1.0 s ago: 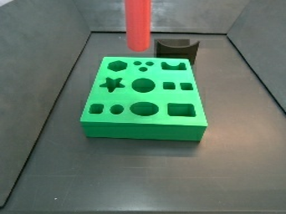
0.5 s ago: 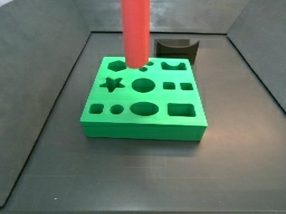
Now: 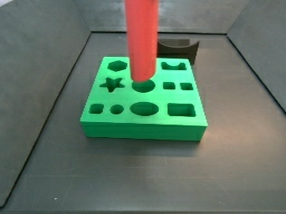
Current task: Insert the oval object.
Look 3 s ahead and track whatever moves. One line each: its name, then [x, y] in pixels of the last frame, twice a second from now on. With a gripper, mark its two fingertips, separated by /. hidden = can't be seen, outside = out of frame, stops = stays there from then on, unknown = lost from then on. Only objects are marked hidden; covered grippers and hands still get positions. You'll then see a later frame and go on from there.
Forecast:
red oval peg: [142, 38] [144, 47] [145, 55] [144, 64] [144, 75] [145, 86] [145, 96]
gripper: outside [158, 24]/[141, 17] [150, 42]/[142, 32] [142, 51]/[143, 40] [144, 61]/[148, 50] [150, 79]/[153, 67] [144, 88]/[148, 76]

